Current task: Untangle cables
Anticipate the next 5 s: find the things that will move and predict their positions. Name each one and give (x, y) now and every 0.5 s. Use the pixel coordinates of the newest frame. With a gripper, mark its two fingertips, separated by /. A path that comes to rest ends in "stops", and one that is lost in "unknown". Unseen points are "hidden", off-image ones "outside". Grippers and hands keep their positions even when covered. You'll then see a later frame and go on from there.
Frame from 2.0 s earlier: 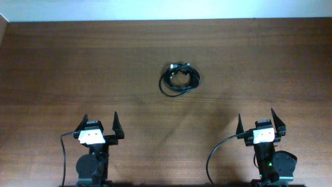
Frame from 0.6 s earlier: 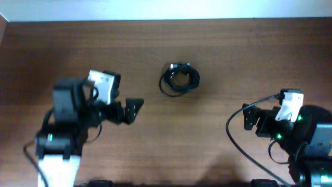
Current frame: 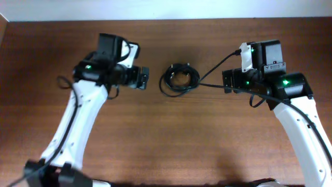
black cable with black plugs: (180, 80) (180, 80) (182, 81) (167, 80) (144, 79) (142, 80) (147, 76) (137, 77) (105, 81) (92, 75) (93, 72)
black cable with black plugs: (182, 78) (182, 78) (184, 79) (173, 89) (155, 103) (155, 105) (167, 98) (213, 86) (259, 75) (256, 70) (244, 59)
thin black cable with silver plugs: (181, 78) (182, 78) (184, 78) (168, 88) (145, 100) (145, 102) (159, 98) (193, 97) (232, 87) (252, 77) (244, 66)
robot's left gripper: (121, 73)/(146, 78) (141, 79)/(163, 84) (155, 84)/(170, 88) (158, 56)/(158, 56) (124, 43)/(124, 43) (115, 43)/(115, 43) (115, 45)/(115, 45) (39, 56)/(39, 56) (6, 68)/(6, 68) (9, 67)/(9, 67) (17, 64)/(17, 64)
robot's right gripper: (224, 78)/(252, 73) (222, 80)/(248, 77) (222, 81)/(249, 77) (223, 81)/(250, 77) (179, 95)/(200, 85) (162, 113)/(178, 93) (170, 106)/(170, 106) (306, 66)/(306, 66) (297, 42)/(297, 42) (260, 48)/(260, 48) (224, 57)/(224, 57)

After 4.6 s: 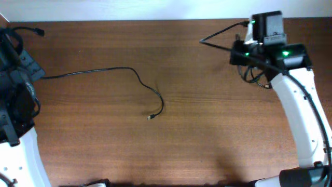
black cable with black plugs: (91, 74) (93, 72) (113, 64) (135, 71) (149, 82) stops
black cable with black plugs: (254, 69) (241, 57) (242, 53) (243, 51) (244, 50) (247, 49) (246, 49) (248, 70) (231, 74) (229, 74) (226, 75)
thin black cable with silver plugs: (255, 76) (241, 63) (241, 63) (242, 63) (242, 63) (242, 64) (242, 65) (239, 88) (195, 95) (188, 99) (182, 104)
robot's left gripper: (12, 65)/(12, 65) (18, 64)/(18, 64) (20, 63)/(20, 63) (96, 85)/(96, 85) (173, 68)/(195, 80) (187, 59)/(207, 75) (176, 52)/(198, 67) (174, 50)/(195, 65) (117, 31)/(148, 41) (104, 34)/(136, 42) (172, 58)/(192, 67)
robot's right gripper: (237, 53)/(237, 53) (255, 50)/(255, 50) (232, 50)/(257, 48) (244, 37)/(273, 34) (249, 44)/(279, 42) (263, 57)/(286, 68) (250, 68)/(258, 83) (255, 67)/(255, 67) (207, 70)/(207, 70) (167, 92)/(192, 71) (219, 72)/(250, 67)

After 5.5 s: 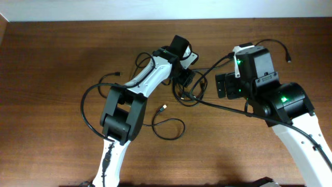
black cable with black plugs: (150, 83) (149, 75) (147, 67) (146, 64) (145, 67) stops
black cable with black plugs: (224, 75) (228, 73) (231, 71) (237, 75) (246, 87) (252, 95) (250, 95) (246, 95) (253, 90) (279, 82) (301, 73)
thin black cable with silver plugs: (175, 108) (171, 107) (167, 107) stops
robot's left gripper: (179, 74)/(192, 81) (184, 77)/(185, 77) (166, 34)/(166, 34) (189, 35)/(189, 35) (255, 85)/(255, 85) (173, 24)/(204, 38) (166, 34)/(196, 48) (164, 37)/(194, 51) (162, 39)/(192, 53) (161, 38)/(191, 52) (158, 34)/(189, 48)
robot's right gripper: (221, 79)/(252, 73) (221, 80)/(252, 74) (219, 82)/(248, 76) (243, 64)/(277, 64) (318, 60)/outside (262, 59)/(289, 66) (212, 74)/(233, 71) (212, 63)/(235, 70) (220, 83)/(220, 83) outside outside

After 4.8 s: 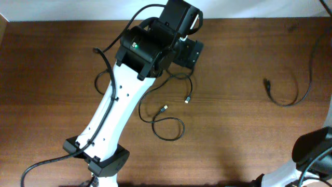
black cable with black plugs: (300, 79) (303, 63) (306, 47) (300, 50) (303, 59) (309, 60) stops
thin black cable with silver plugs: (165, 106) (165, 106) (165, 106) (165, 106) (165, 106) (165, 106) (165, 106) (165, 106) (169, 106) (193, 100) (284, 81)
robot's left gripper: (162, 36)/(192, 50) (154, 33)/(185, 46) (153, 33)/(184, 46) (150, 33)/(181, 46) (150, 33)/(181, 46) (57, 28)/(91, 19) (52, 31)/(86, 21) (53, 36)/(87, 27) stops
robot's right gripper: outside (301, 45)/(301, 45) outside (290, 34)/(292, 35) (278, 7)/(309, 9) (194, 73)/(216, 63) (152, 138)/(163, 117) (160, 135)/(162, 111) (153, 132)/(155, 110) (158, 88)/(158, 88) (314, 61)/(314, 61)

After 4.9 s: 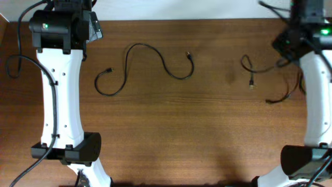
thin black cable with silver plugs: (274, 76) (323, 100) (316, 92) (317, 73) (306, 73) (287, 76) (284, 80) stops
robot's left gripper: (53, 38)/(87, 29) (53, 38)/(87, 29) (53, 39)/(87, 31) (53, 39)/(87, 31) (55, 38)/(89, 29) (62, 36)/(95, 28) (63, 35)/(95, 26) (62, 34)/(95, 27) (62, 36)/(95, 29) stops
robot's right gripper: (288, 47)/(288, 47) outside (328, 111)/(328, 111) outside outside (299, 50)/(317, 61) (208, 36)/(227, 18) (166, 84)/(175, 68) (179, 61)/(179, 61) (173, 81)/(174, 72) (171, 92)/(173, 81)

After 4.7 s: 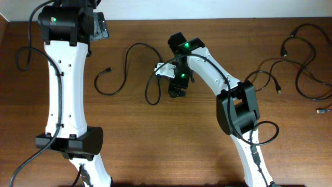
black cable with black plugs: (143, 70) (143, 70) (177, 58) (211, 46) (225, 41) stops
robot's left gripper: (62, 36)/(95, 29) (62, 36)/(95, 30) (62, 36)/(95, 30) (62, 36)/(95, 30) (64, 36)/(96, 30) (64, 36)/(96, 30) (64, 36)/(96, 30) (64, 36)/(97, 30) (64, 36)/(97, 30) (64, 36)/(97, 30) (85, 14)/(118, 7)
robot's right gripper: (172, 96)/(175, 78) (172, 85)/(172, 85) (249, 39)/(249, 39) (228, 43)/(228, 43) (231, 14)/(259, 7) (258, 36)/(295, 22) (263, 42)/(305, 29) (249, 102)/(284, 97) (241, 112)/(271, 107) (240, 115)/(269, 109) (240, 115)/(269, 109)

